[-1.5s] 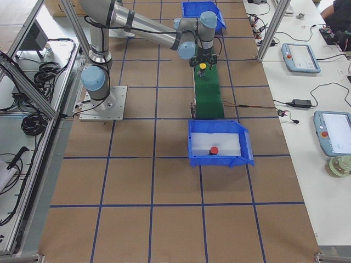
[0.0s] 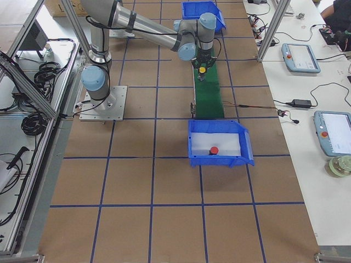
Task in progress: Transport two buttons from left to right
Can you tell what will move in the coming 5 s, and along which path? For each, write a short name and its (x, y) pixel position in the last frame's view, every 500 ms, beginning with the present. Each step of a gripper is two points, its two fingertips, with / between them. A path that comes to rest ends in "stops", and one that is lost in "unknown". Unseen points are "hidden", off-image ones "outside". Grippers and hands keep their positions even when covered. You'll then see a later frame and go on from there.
yellow push button: (202, 73) (213, 80) (220, 98) (221, 119) (217, 136) (215, 138) stops
robot's right gripper: (199, 72)/(205, 72) (208, 74)/(215, 73) (218, 97)/(226, 98) (216, 119)/(224, 122) (214, 135)/(221, 138) (212, 138)/(219, 141) (210, 136)/(220, 141) (204, 118)/(221, 126) (198, 85)/(215, 93) (199, 56)/(212, 66) (198, 39)/(204, 50)

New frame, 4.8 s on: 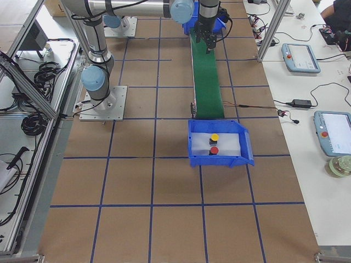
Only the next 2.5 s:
robot's right gripper: (198, 44)/(208, 54) (198, 36)/(200, 47) stops

